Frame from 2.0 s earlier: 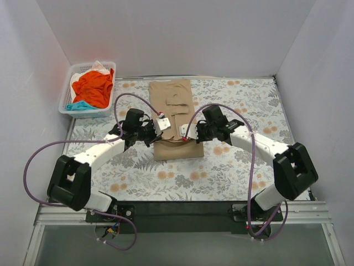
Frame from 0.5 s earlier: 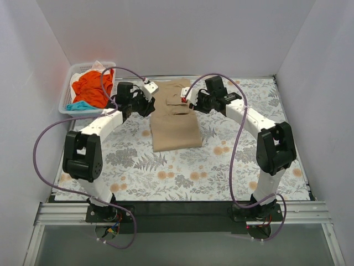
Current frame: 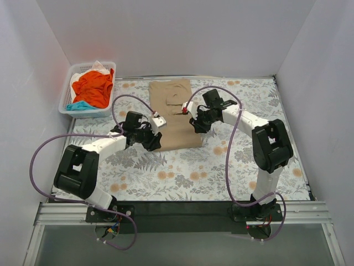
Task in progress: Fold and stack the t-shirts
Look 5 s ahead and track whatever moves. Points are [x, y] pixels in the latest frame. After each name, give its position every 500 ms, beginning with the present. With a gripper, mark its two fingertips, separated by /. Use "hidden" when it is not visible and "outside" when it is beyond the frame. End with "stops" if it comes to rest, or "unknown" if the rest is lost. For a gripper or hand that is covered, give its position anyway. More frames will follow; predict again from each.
tan t-shirt: [174, 115] [174, 117] [174, 117] [174, 117] [173, 120] [172, 128] [171, 137] [170, 142] [171, 140] stops
robot's left gripper: [160, 146]/[163, 147] [157, 156]/[160, 158] [155, 156]/[158, 158] [155, 156]/[158, 159] [157, 158]/[157, 158] [154, 168]/[154, 168] [148, 177]/[148, 177] [151, 164]/[151, 164] [150, 149]/[150, 149] [148, 139]/[148, 139] [147, 133]/[147, 133]
robot's right gripper: [195, 132]/[196, 129] [198, 147]/[199, 143] [199, 150]/[200, 142] [199, 153]/[199, 148] [199, 149]/[199, 149] [200, 155]/[200, 155] [203, 163]/[203, 163] [200, 148]/[200, 148] [197, 131]/[197, 131] [192, 119]/[192, 119] [188, 112]/[188, 112]

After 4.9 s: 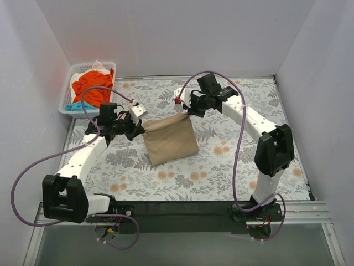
tan t-shirt: [170, 139] [170, 137] [170, 135] [170, 134] [170, 134] [169, 129] [169, 129] [177, 131] [213, 133] [222, 134] [228, 123]
robot's left gripper: [147, 134]/[147, 134] [147, 130]/[147, 130] [147, 123]/[149, 123] [145, 112]/[147, 111] [149, 127]/[151, 125] [152, 113]/[154, 111] [135, 94]/[139, 89] [134, 108]/[138, 102] [134, 109]/[139, 104] [135, 106]/[139, 100] [135, 106]/[139, 100]
robot's right gripper: [189, 113]/[189, 113] [186, 112]/[186, 112] [185, 113]/[187, 105] [187, 102]/[191, 95] [189, 134]/[192, 129] [191, 139]/[196, 134] [174, 116]/[183, 109] [171, 137]/[179, 130] [218, 140]/[226, 131] [225, 127]/[234, 117] [225, 145]/[234, 139]

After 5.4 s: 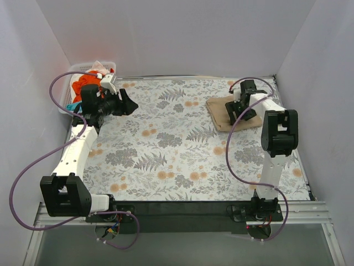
tan t-shirt: [233, 112] [250, 96] [253, 93] [255, 97] [257, 100] stops
robot's left gripper: [134, 107]/[139, 101] [133, 108]/[138, 103] [133, 109]/[138, 104] [133, 109]/[138, 104] [133, 109]/[138, 104] [133, 105]/[138, 100] [133, 105]/[138, 100] [133, 106]/[138, 101] [133, 107]/[138, 101] [132, 106]/[139, 98] [130, 119]/[142, 106]
robot's right gripper: [233, 123]/[245, 120] [250, 102]/[263, 101] [252, 102]/[264, 102] [258, 107]/[270, 107] [256, 110]/[269, 111] [243, 100]/[255, 98] [235, 103]/[245, 101] [237, 99]/[246, 98] [240, 96]/[249, 96] [234, 93]/[250, 90] [228, 89]/[245, 81]

